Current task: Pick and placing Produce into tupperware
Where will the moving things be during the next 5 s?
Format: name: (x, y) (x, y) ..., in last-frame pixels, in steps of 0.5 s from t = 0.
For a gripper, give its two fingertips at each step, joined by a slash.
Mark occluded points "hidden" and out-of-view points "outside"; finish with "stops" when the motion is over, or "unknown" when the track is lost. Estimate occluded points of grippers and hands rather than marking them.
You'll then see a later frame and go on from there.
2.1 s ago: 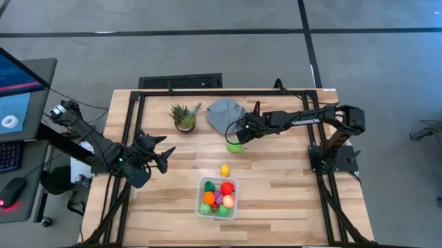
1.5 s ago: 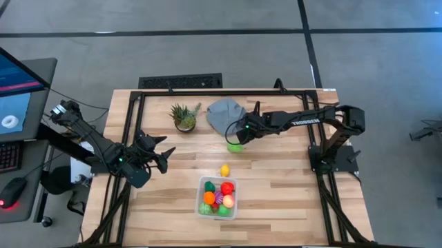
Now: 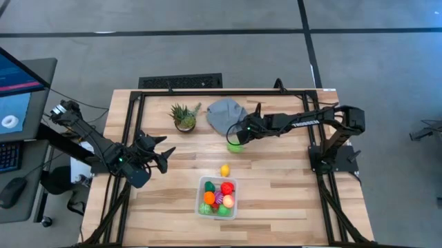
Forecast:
robot's right gripper: (248, 133)/(251, 132) (248, 134)/(251, 133) (248, 134)/(250, 133) (249, 134)/(249, 134) (249, 134)/(250, 134) (249, 136)/(249, 135) (248, 137)/(249, 136) (248, 137)/(249, 136) (247, 136)/(248, 136) (246, 136)/(249, 135) (243, 141)/(246, 140)

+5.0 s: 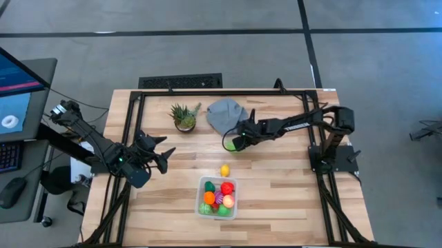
robot's right gripper: (243, 141)/(246, 140) (246, 137)/(250, 135) (244, 137)/(249, 135) (242, 135)/(248, 133) (240, 133)/(247, 130) (240, 134)/(246, 132) (240, 133)/(245, 131) (241, 133)/(244, 132) (237, 134)/(243, 132) (238, 131)/(245, 130) (234, 127)/(242, 127)

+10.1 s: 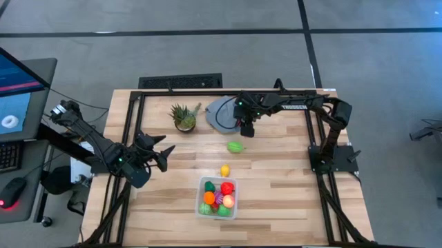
robot's right gripper: (241, 126)/(241, 118) (240, 125)/(240, 117) (240, 124)/(240, 116) (234, 124)/(234, 116) (235, 125)/(234, 117) (232, 126)/(232, 118) (234, 129)/(233, 121) (240, 126)/(240, 118) (243, 129)/(242, 121) (242, 131)/(242, 123) (244, 132)/(244, 125)

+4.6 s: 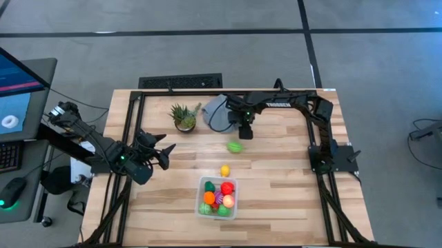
robot's right gripper: (242, 131)/(242, 123) (244, 132)/(244, 125) (244, 132)/(244, 125) (244, 136)/(243, 128) (246, 134)/(246, 128) (250, 135)/(250, 129) (247, 134)/(248, 129) (245, 129)/(246, 124) (241, 122)/(243, 117) (240, 126)/(241, 120) (236, 140)/(236, 134)

